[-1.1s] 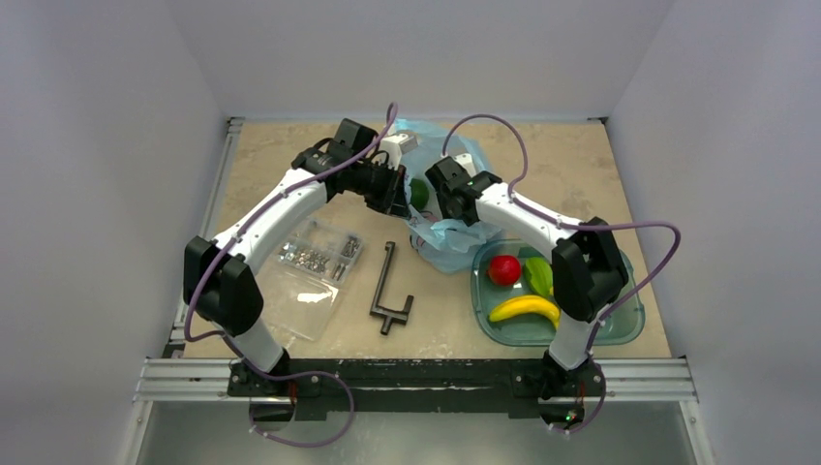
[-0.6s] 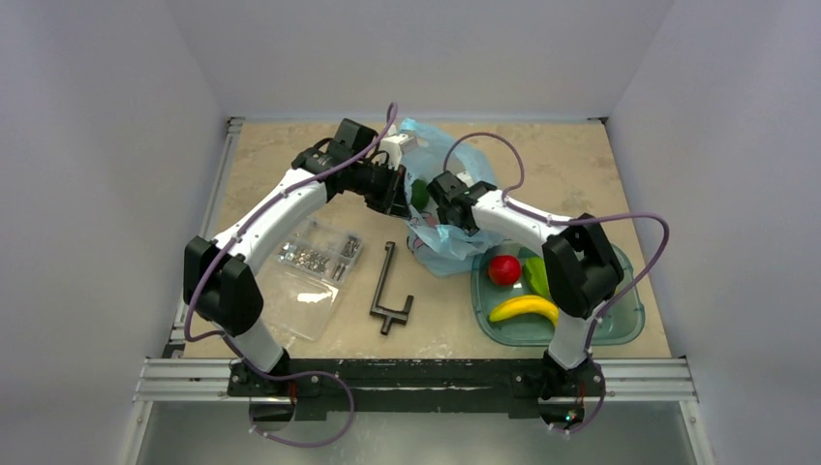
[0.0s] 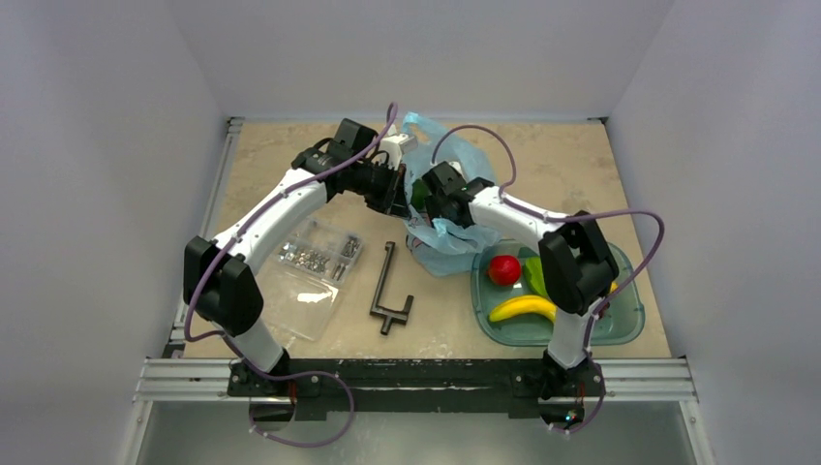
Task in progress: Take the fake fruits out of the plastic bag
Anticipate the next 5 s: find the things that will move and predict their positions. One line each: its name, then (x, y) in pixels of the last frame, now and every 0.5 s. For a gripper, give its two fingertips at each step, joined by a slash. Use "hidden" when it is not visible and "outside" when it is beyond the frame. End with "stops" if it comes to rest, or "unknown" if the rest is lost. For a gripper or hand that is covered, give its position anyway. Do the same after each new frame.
light blue plastic bag: (449, 199) (449, 202) (449, 201) (447, 197) (444, 203) (443, 206) (442, 212) (434, 215) (432, 211) (434, 204) (435, 198)
dark red fruit: hidden hidden (449, 173) hidden hidden (529, 274) (527, 287) stops
robot's left gripper: (411, 216)/(411, 216) (411, 216)/(411, 216) (408, 218)/(408, 218) (407, 208)/(407, 208) (405, 215)/(405, 215) (404, 215)/(404, 215) (402, 215)/(402, 215) (395, 219)/(395, 219) (390, 225)/(390, 225) (384, 222)/(384, 222) (390, 227)/(390, 227)
robot's right gripper: (447, 231)/(474, 223) (426, 189)/(456, 184) (450, 177)/(481, 173) (522, 236)/(555, 248) (531, 252)/(559, 269) (519, 250)/(553, 268) (459, 203)/(489, 203) (412, 217)/(422, 216) (410, 217)/(429, 215) (396, 190)/(429, 185) (388, 189)/(419, 183)

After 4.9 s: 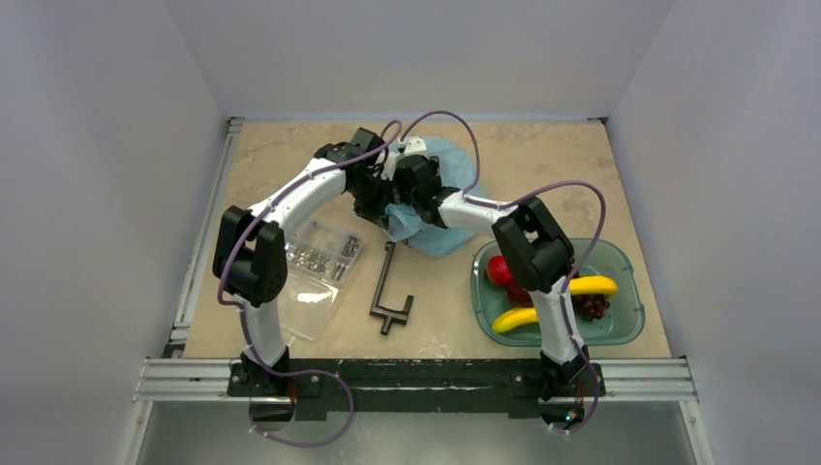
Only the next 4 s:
light blue plastic bag: (435, 198) (435, 197) (436, 194) (434, 195) (426, 192) (416, 188) stops
dark green avocado: hidden hidden hidden (426, 167) (456, 173) (506, 193) (545, 243) (548, 261) (548, 262)
robot's left gripper: (389, 227)/(389, 227) (390, 226)/(390, 226) (393, 223)/(393, 223) (393, 219)/(393, 219) (382, 199)/(382, 199) (363, 189)/(374, 191) (345, 177)/(363, 182) stops
robot's right gripper: (389, 188)/(420, 182) (400, 184)/(416, 181) (407, 183)/(420, 181) (419, 185)/(433, 183) (450, 174)/(464, 172) (506, 210)/(521, 212) (538, 251)/(551, 259) (543, 264)/(554, 275) (533, 253)/(559, 275)

